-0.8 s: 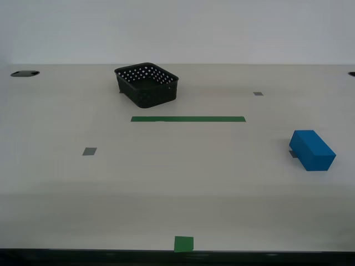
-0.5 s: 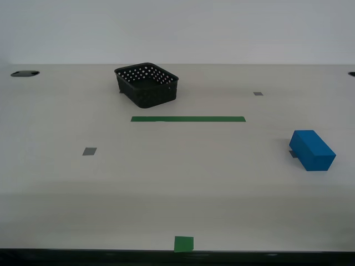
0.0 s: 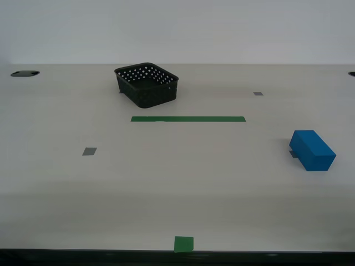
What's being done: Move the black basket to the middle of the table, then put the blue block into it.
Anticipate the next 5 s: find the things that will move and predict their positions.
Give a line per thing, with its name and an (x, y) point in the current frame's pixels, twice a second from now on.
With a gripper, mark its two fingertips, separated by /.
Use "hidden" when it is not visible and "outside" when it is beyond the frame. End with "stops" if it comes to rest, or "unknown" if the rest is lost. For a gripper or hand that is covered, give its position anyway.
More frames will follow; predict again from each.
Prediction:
black perforated basket: (146, 85) (146, 85) (146, 85) (146, 85) (146, 85) (146, 85) (150, 86) (161, 81) (176, 92) (191, 111) (191, 114)
left gripper: outside outside outside (105, 48)/(114, 45) (108, 85)/(127, 78) (118, 93)/(132, 88) (125, 90)/(130, 88) (138, 79)/(141, 79) (153, 87)/(156, 87) (165, 104)/(170, 103) (158, 97)/(177, 93)

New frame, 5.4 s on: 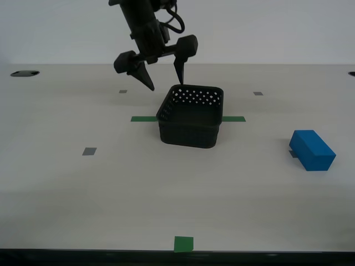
blue block: (312, 150) (312, 150) (312, 150) (312, 150) (309, 149) (266, 92) (219, 64) (196, 73) (186, 94) (176, 111) (176, 111)
left gripper: (154, 91)/(182, 85) (138, 37)/(161, 30) (121, 37)/(143, 30) stops
right gripper: outside (336, 63)/(346, 64) (292, 126)/(322, 124) (294, 153)/(325, 147) (294, 158)/(319, 149) (252, 99)/(277, 93) (207, 70)/(231, 66) (185, 79)/(207, 74) (186, 94)/(211, 91) (182, 85)/(209, 87) (176, 65)/(202, 68)

